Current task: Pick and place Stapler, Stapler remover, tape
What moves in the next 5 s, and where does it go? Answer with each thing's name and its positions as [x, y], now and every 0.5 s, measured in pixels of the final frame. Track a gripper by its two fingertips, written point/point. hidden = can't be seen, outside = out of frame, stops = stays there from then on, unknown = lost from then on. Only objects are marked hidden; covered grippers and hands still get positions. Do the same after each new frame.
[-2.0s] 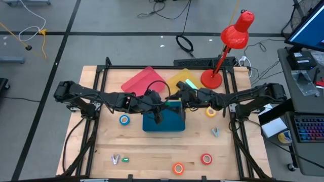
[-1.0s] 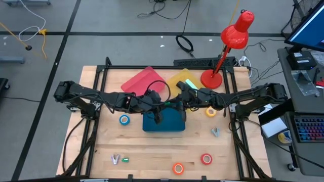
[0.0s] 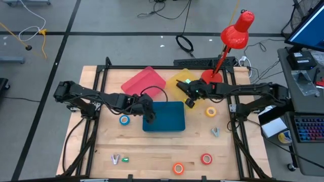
robot's left gripper: [148, 104]/[155, 112] [147, 107]/[155, 115] [147, 107]/[154, 115] [145, 110]/[152, 119] [127, 133]/[134, 143] [126, 147]/[128, 160] [124, 152]/[125, 164] [125, 152]/[126, 165] [124, 151]/[125, 163] [125, 153]/[125, 162] [128, 154]/[128, 157]
robot's right gripper: [187, 94]/[188, 93] [190, 101]/[190, 99] [187, 100]/[189, 98] [186, 97]/[189, 92] [186, 99]/[187, 95] [188, 97]/[190, 93] stops

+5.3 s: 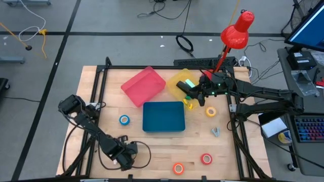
small green stapler: hidden [151, 126] [162, 114] [165, 108] [166, 105] [166, 104] [166, 104] hidden hidden hidden hidden
robot's left gripper: [130, 153]/[131, 155] [149, 134]/[150, 135] [164, 113]/[165, 115] [166, 108]/[167, 110] [166, 107]/[167, 108] [166, 106]/[167, 107] [166, 104]/[167, 108] [160, 104]/[164, 112] [154, 106]/[159, 113] [154, 103]/[159, 111] [154, 103]/[159, 111]
robot's right gripper: [187, 94]/[189, 90] [184, 100]/[183, 96] [175, 110]/[173, 103] [168, 108]/[166, 99] [165, 107]/[164, 100] [165, 106]/[164, 102] [165, 106]/[164, 104] [165, 101]/[165, 100] [184, 93]/[185, 91] [192, 99]/[193, 98] [192, 103]/[193, 100]

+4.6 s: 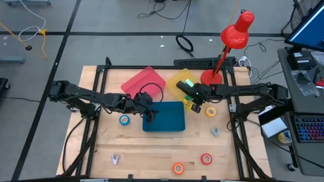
yellow tape roll: [211, 112] [211, 112] [211, 112] [211, 112] [211, 112] hidden hidden hidden [188, 107] [175, 107] [166, 107]
robot's left gripper: [154, 103]/[159, 110] [154, 103]/[159, 110] [154, 103]/[159, 111] [152, 105]/[157, 113] [152, 105]/[157, 113] [152, 105]/[157, 113] [152, 106]/[157, 114] [161, 112]/[164, 120] [167, 110]/[168, 118] stops
robot's right gripper: [193, 100]/[193, 99] [192, 103]/[193, 100] [192, 103]/[195, 98] [205, 106]/[209, 102] [212, 110]/[217, 107] [211, 112]/[216, 110] [215, 114]/[216, 114] [192, 110]/[192, 110] [185, 107]/[185, 107] [170, 105]/[170, 105] [163, 105]/[163, 105]

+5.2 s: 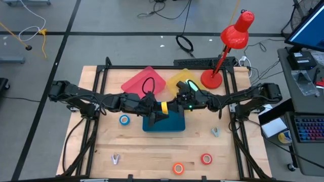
yellow tape roll: [165, 108] [162, 109] hidden hidden hidden hidden hidden [135, 90] stops
robot's left gripper: [168, 108]/[169, 116] [168, 112]/[168, 113] [150, 102]/[151, 103] [139, 89]/[140, 89] [136, 92]/[137, 93] [135, 91]/[139, 94] [129, 98]/[134, 102] [123, 112]/[126, 117] [118, 112]/[122, 116] stops
robot's right gripper: [162, 106]/[162, 105] [163, 111]/[163, 109] [167, 122]/[167, 120] stops

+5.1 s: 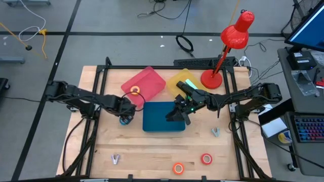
blue tape roll: [124, 120] [124, 120] [125, 122] [125, 123] [125, 119] [135, 98] hidden hidden hidden [142, 81] [142, 81]
robot's left gripper: [120, 111]/[124, 115] [119, 112]/[124, 117] [119, 113]/[125, 118] [118, 117]/[123, 122] [120, 120]/[121, 121] [137, 92]/[138, 93] [141, 80]/[141, 80] [143, 80]/[144, 81] [142, 79]/[146, 82] [139, 73]/[145, 76] [129, 89]/[133, 93]

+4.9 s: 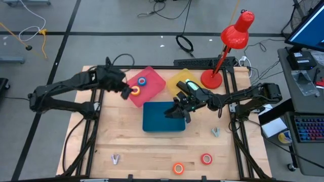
red tape roll: [206, 159] [206, 159] [206, 159] [206, 159] [206, 159] [206, 159] [206, 157] [190, 139] [176, 121] [169, 111] [167, 109]
robot's left gripper: [130, 85]/[134, 89] [130, 101]/[132, 105] [129, 105]/[131, 110] [129, 105]/[131, 109] [129, 105]/[131, 109] [129, 105]/[131, 109] [129, 105]/[131, 109] [137, 105]/[138, 108] [153, 109]/[152, 113] [161, 109]/[161, 114] [161, 107]/[162, 112]
robot's right gripper: [165, 116]/[164, 114] [180, 140]/[177, 139] [204, 153]/[206, 152] [211, 158]/[214, 157] [209, 160]/[213, 158] [208, 157]/[212, 156] [210, 155]/[211, 154] [191, 144]/[191, 143] [173, 115]/[173, 115] [167, 110]/[167, 110] [165, 108]/[165, 108]

